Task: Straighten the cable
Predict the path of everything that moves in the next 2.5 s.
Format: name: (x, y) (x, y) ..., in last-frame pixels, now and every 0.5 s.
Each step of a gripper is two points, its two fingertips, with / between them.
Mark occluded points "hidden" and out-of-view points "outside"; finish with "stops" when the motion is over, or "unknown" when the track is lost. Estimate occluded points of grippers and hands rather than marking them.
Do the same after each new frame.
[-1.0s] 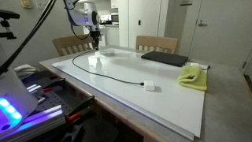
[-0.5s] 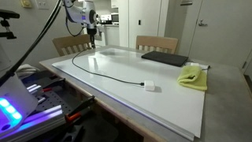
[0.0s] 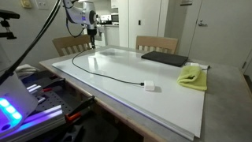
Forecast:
gripper: (93, 47)/(93, 48) (89, 46)/(89, 46) (84, 47)/(84, 47) (83, 46)/(84, 47) (78, 46)/(79, 47) (82, 41)/(87, 44)

